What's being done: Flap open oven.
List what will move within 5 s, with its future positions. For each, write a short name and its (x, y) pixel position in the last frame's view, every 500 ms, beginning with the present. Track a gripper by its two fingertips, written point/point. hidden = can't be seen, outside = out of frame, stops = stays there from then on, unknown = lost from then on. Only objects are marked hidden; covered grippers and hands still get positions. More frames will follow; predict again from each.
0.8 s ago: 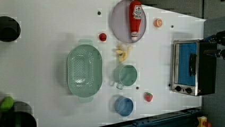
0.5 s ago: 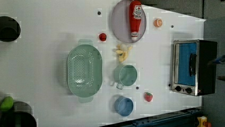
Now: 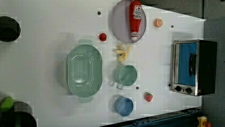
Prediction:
blue oven door with black handle: (186, 65) (186, 65) (186, 65) (186, 65) (186, 65) (186, 65) (186, 65) (186, 65) (185, 64) (181, 64) (173, 64)
robot gripper: outside (216, 69)/(215, 66) (215, 69)/(214, 66) (213, 69)/(212, 67) (206, 68)/(206, 66) (198, 67)/(198, 65) (194, 66)/(194, 65) (193, 66)/(193, 65) (190, 66)/(190, 64) (181, 65)/(181, 63) (167, 64)/(167, 63)

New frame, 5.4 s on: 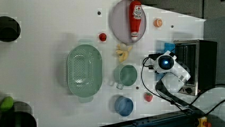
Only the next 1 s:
robot gripper: (160, 64)/(160, 63) (161, 64)/(161, 62) (159, 61)/(159, 58)

